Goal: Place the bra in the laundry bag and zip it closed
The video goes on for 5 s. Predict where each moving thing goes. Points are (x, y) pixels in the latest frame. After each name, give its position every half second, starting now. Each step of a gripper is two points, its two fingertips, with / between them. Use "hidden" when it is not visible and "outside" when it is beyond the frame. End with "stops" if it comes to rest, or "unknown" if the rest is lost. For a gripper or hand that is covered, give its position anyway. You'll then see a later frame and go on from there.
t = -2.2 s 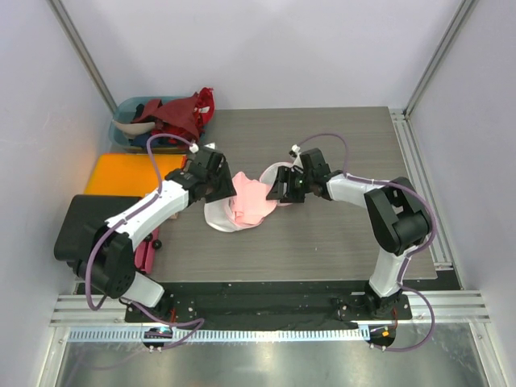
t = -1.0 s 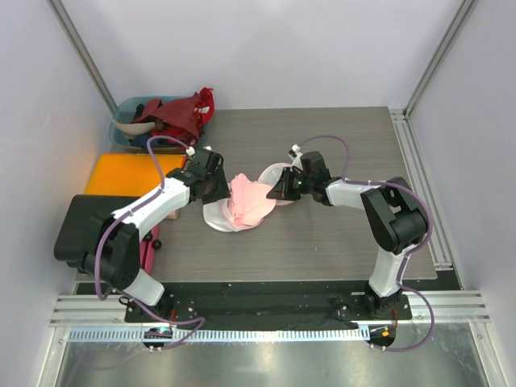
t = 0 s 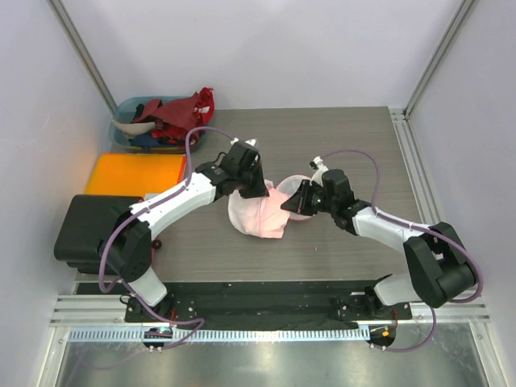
pink bra: (266, 211) (259, 207) (251, 203) (249, 202) (249, 202) (252, 203) (253, 204) stops
white mesh laundry bag with pink trim: (268, 206) (261, 203) (258, 201) (259, 201) (264, 202) (266, 203) (266, 203) (268, 201) (269, 199) (268, 198) (268, 191)
robot's left gripper: (268, 194)/(268, 194) (241, 196)/(255, 193) (200, 202)/(207, 197) (204, 197)/(206, 196) (227, 199)/(227, 199) (214, 204)/(224, 199) (229, 193)/(237, 191) (251, 196)/(254, 195) (261, 204)/(263, 204) (258, 203)/(259, 203) (256, 204)/(257, 204)
robot's right gripper: (283, 207)/(283, 207) (274, 202)/(274, 202) (267, 196)/(268, 196) (267, 197)/(268, 198) (260, 197)/(261, 197) (264, 203)/(265, 203) (262, 201)/(266, 201) (283, 181)/(306, 184) (312, 197)/(332, 202) (311, 192)/(311, 192) (300, 175)/(300, 175)

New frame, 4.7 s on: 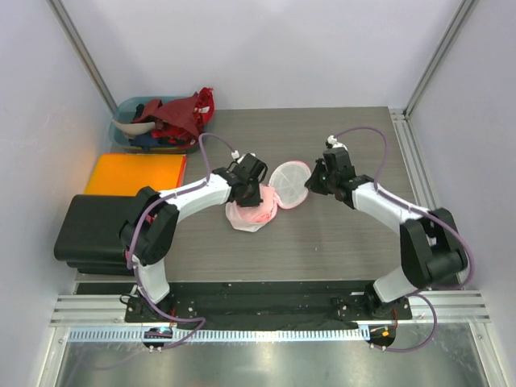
pink bra: (255, 206) (257, 203) (256, 197) (262, 194) (265, 193) (259, 192) stops
white mesh laundry bag with pink trim: (268, 198) (268, 188) (272, 180) (282, 182) (285, 190) (276, 197) (277, 200) stops
dark red bra: (172, 114) (172, 114) (172, 114) (172, 114) (172, 114) (172, 114) (174, 114) (174, 108) (169, 88) (166, 71) (188, 73)
robot's left gripper: (256, 205)/(257, 204) (257, 203)/(258, 202) (260, 199)/(262, 199) (248, 176)/(264, 173) (195, 164)/(207, 153) (179, 136)/(186, 127) (187, 121)/(190, 115) (181, 108)/(181, 107) (161, 68)/(162, 67) (155, 26)/(155, 26) (185, 21)/(185, 21)
robot's right gripper: (307, 185)/(308, 185) (304, 175)/(304, 175) (311, 165)/(311, 165) (338, 166)/(338, 167) (322, 201)/(325, 201) (306, 214)/(314, 215) (303, 214)/(324, 215) (304, 213)/(327, 214) (306, 213)/(331, 214) (307, 212)/(333, 213) (305, 209)/(331, 210)

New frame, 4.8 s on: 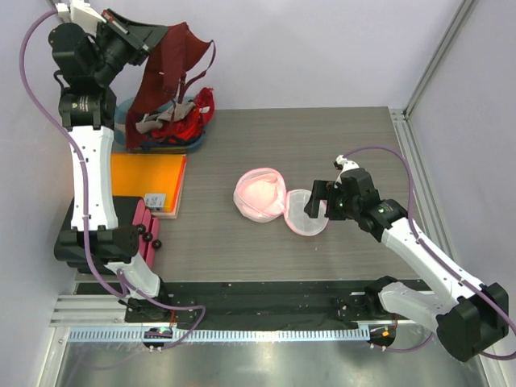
dark red bra: (168, 73) (223, 73) (272, 83) (322, 104) (329, 162) (326, 173) (327, 168) (321, 165) (327, 168) (333, 171) (339, 184)
robot's left gripper: (167, 27)/(167, 27) (198, 7)/(198, 7) (268, 32)/(268, 32) (329, 75)/(329, 75) (342, 176)/(342, 176) (351, 177)/(351, 177) (336, 157)/(336, 157) (319, 150)/(319, 150) (338, 157)/(338, 157) (345, 166)/(345, 166) (363, 193)/(363, 193)
robot's right gripper: (306, 209)/(332, 210) (306, 208)/(332, 209) (310, 200)/(337, 206) (321, 193)/(348, 203) (355, 192)/(379, 209) (349, 196)/(373, 210) (347, 189)/(371, 204) (336, 182)/(359, 195) (319, 187)/(340, 193) (342, 184)/(343, 185) (360, 203)/(361, 203)

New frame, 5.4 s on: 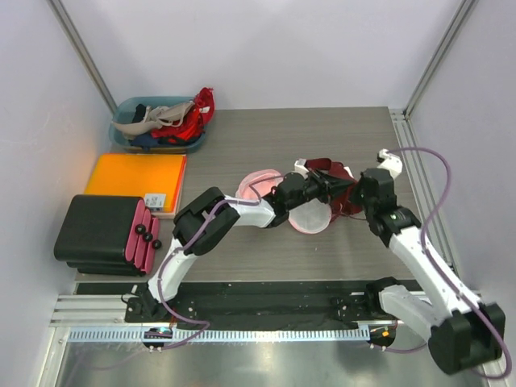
dark red bra: (337, 187) (339, 185) (340, 185) (340, 185) (342, 184) (347, 184) (343, 180) stops
robot's left gripper: (352, 181)/(352, 181) (313, 173)/(319, 160) (311, 174)/(323, 170) (320, 188)/(327, 189) (326, 192)/(338, 195) (331, 192)/(341, 194) (326, 199)/(333, 200) (323, 198)/(330, 200) (322, 199)/(329, 201) (317, 200)/(326, 202) (323, 197)/(334, 199)
robot's right gripper: (354, 189)/(354, 189) (342, 174)/(342, 174) (338, 169)/(338, 169) (336, 172)/(342, 175) (336, 177)/(340, 179) (341, 165)/(360, 174) (339, 202)/(357, 210) (346, 207)/(351, 209) (348, 197)/(348, 197) (343, 135)/(345, 136) (347, 154)/(371, 166)

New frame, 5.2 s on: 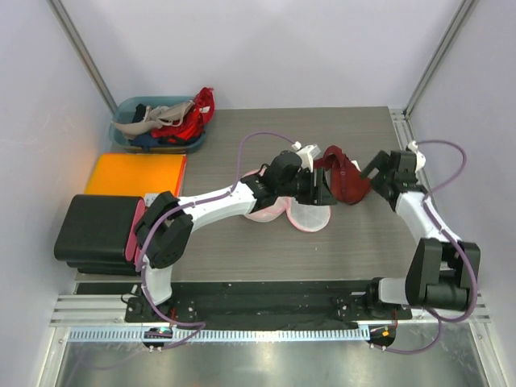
dark red bra: (344, 177) (344, 177) (344, 176) (344, 175) (345, 174) (347, 170) (346, 170) (345, 171) (357, 157) (364, 169) (364, 177)
robot's left gripper: (326, 201)/(336, 202) (337, 190)/(346, 191) (320, 187)/(333, 187) (326, 189)/(336, 188) (340, 187)/(340, 187) (345, 177)/(345, 177) (346, 177)/(346, 177) (345, 181)/(345, 181) (330, 176)/(343, 171) (324, 178)/(341, 188) (339, 173)/(354, 195)
robot's right gripper: (362, 174)/(383, 191) (352, 188)/(363, 207) (352, 183)/(360, 201) (349, 183)/(355, 197) (349, 182)/(355, 198) (350, 187)/(356, 207) (352, 182)/(352, 201) (352, 176)/(349, 191) (355, 163)/(355, 165) (367, 169)/(368, 170) (360, 174)/(361, 175)

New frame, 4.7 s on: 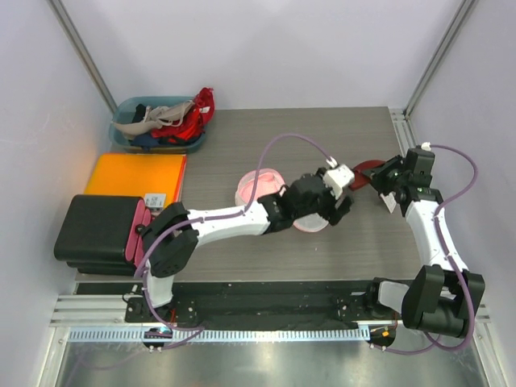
dark red bra: (365, 176) (364, 177) (356, 173) (345, 166) (336, 124) (315, 125) (308, 136) (301, 149) (291, 167) (266, 223) (251, 243)
robot's left gripper: (332, 189)/(348, 207) (342, 173)/(356, 195) (353, 175)/(355, 178) (337, 155)/(337, 155) (322, 123)/(322, 123) (299, 125)/(299, 125) (296, 140)/(296, 140) (295, 150)/(295, 150) (278, 167)/(278, 167) (250, 223)/(250, 223) (238, 243)/(238, 243)
robot's right gripper: (363, 173)/(364, 175) (359, 174)/(360, 175) (360, 170)/(360, 172) (352, 158)/(366, 173) (349, 150)/(368, 145) (311, 182)/(323, 162) (301, 180)/(313, 156) (290, 187)/(299, 162) (284, 204)/(284, 203) (278, 255)/(278, 255) (258, 273)/(260, 274)

